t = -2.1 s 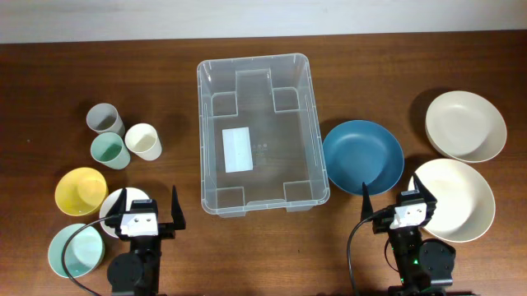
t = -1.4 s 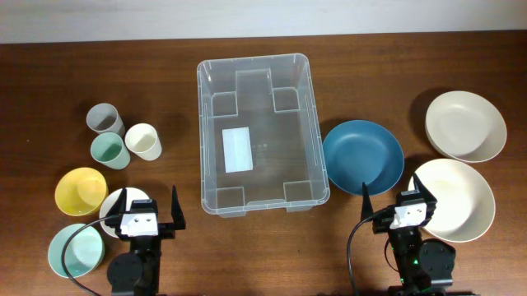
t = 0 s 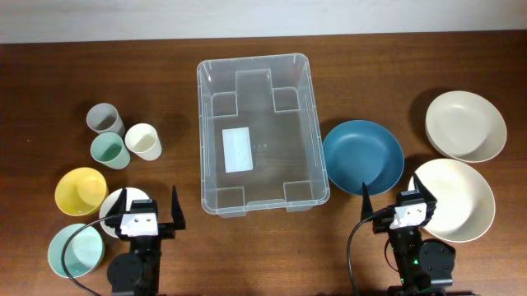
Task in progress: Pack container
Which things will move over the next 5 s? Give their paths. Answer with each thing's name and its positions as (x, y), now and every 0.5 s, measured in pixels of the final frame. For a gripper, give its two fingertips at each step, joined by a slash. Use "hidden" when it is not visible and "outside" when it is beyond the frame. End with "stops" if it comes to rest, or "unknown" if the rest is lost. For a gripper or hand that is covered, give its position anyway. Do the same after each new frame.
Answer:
blue bowl: (363, 157) (363, 157) (363, 157) (363, 157) (363, 157) (363, 157) (363, 157) (363, 157) (363, 157) (361, 154) (356, 142)
robot's left gripper: (127, 189)/(173, 187) (127, 189)/(173, 187) (127, 189)/(173, 187) (115, 182)/(164, 179) (115, 163)/(164, 159) (121, 160)/(169, 157) (121, 158)/(169, 155) (121, 157)/(169, 154) stops
robot's right gripper: (365, 184)/(409, 176) (365, 184)/(409, 176) (366, 183)/(409, 177) (372, 165)/(417, 161) (372, 140)/(416, 138) (372, 127)/(413, 127) (372, 130)/(409, 131) (375, 144)/(410, 147) (372, 149)/(404, 151) (382, 151)/(393, 151) (384, 147)/(384, 147)

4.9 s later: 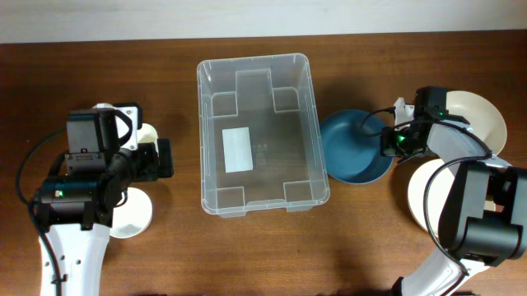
blue bowl: (355, 146) (358, 131) (362, 80) (341, 75) (303, 101) (265, 126) (260, 128) stops
robot's right gripper: (384, 148)/(384, 148) (392, 128)/(392, 128) (421, 73)/(421, 73) (320, 59)/(320, 59) (293, 85)/(293, 85) (285, 90)/(296, 87) (366, 36)/(401, 34) (417, 94)/(453, 100) (422, 110)/(455, 118) (415, 119)/(443, 126) (422, 120)/(435, 123)

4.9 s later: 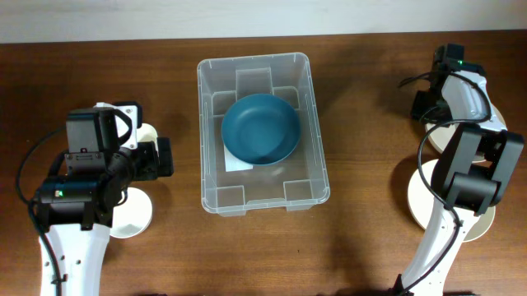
large beige bowl: (465, 127) (467, 128) (470, 126) (441, 104) (362, 69) (293, 85) (267, 115) (263, 124) (262, 127) stops
robot's right gripper: (422, 120)/(436, 124) (424, 124)/(430, 125) (429, 123)/(429, 123) (439, 76)/(439, 76) (312, 56)/(312, 56) (248, 112)/(248, 112) (245, 132)/(253, 120) (326, 59)/(345, 56) (419, 105)/(447, 127) (410, 151)/(432, 171) (404, 162)/(422, 180)

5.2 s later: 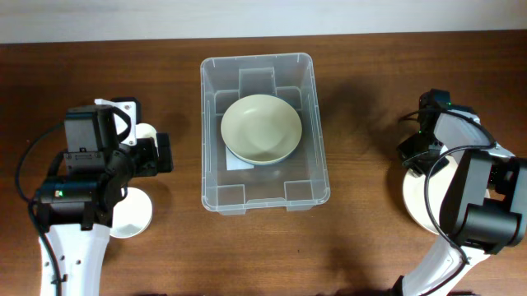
blue bowl: (261, 131) (261, 131) (261, 131) (261, 131) (261, 131) hidden hidden hidden hidden hidden (259, 116)
large cream bowl: (446, 195) (427, 135) (405, 66) (286, 63) (263, 105) (260, 126) (260, 128) (260, 124) (259, 115) stops
robot's right gripper: (411, 170)/(415, 175) (418, 152)/(418, 152) (341, 59)/(341, 59) (249, 104)/(249, 104) (244, 135)/(249, 124) (260, 158)/(260, 158) (264, 174)/(264, 174) (268, 176)/(268, 176) (264, 157)/(264, 157) (265, 142)/(265, 142) (320, 76)/(367, 70)

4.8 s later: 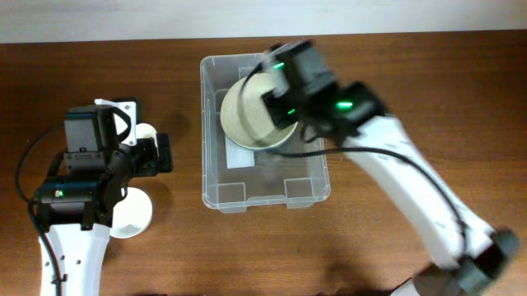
cream cup: (143, 141) (143, 141) (143, 141) (143, 141) (143, 141) (143, 141) (145, 141) (149, 133) (154, 110) (201, 114) (262, 142)
robot's left gripper: (119, 146)/(167, 143) (119, 147)/(167, 143) (120, 149)/(168, 145) (117, 150)/(165, 144) (132, 132)/(174, 125) (142, 135)/(180, 129) (152, 140)/(181, 136) (166, 135)/(166, 135) (161, 115)/(161, 114) (224, 115)/(225, 115) (286, 149)/(287, 149)
robot's right gripper: (271, 99)/(296, 87) (365, 79)/(411, 87) (385, 130)/(430, 143) (362, 176)/(406, 182) (362, 174)/(406, 180) (362, 175)/(406, 181) (362, 176)/(406, 182) (362, 176)/(406, 182) (362, 176)/(406, 182) (403, 172)/(446, 194) (404, 175)/(447, 198)

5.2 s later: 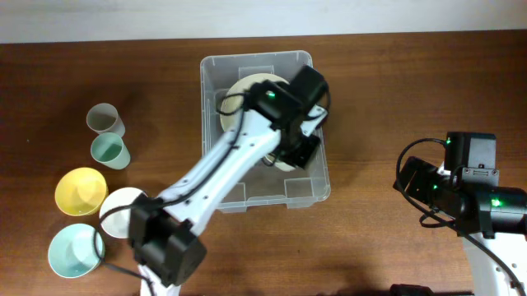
cream cup: (282, 154) (292, 159) (291, 165) (290, 171) stops
green cup: (110, 150) (110, 150) (110, 150) (110, 150) (110, 150) (110, 150) (110, 150) (111, 151) (112, 153) (134, 151) (187, 140)
robot's left gripper: (300, 162)/(301, 162) (310, 160)/(310, 160) (301, 170)/(302, 170) (296, 175)/(312, 173) (290, 151)/(309, 151) (133, 112)/(162, 97) (99, 136)/(125, 121) (119, 150)/(134, 143) (124, 153)/(133, 149) (130, 154)/(131, 153) (172, 114)/(173, 114)

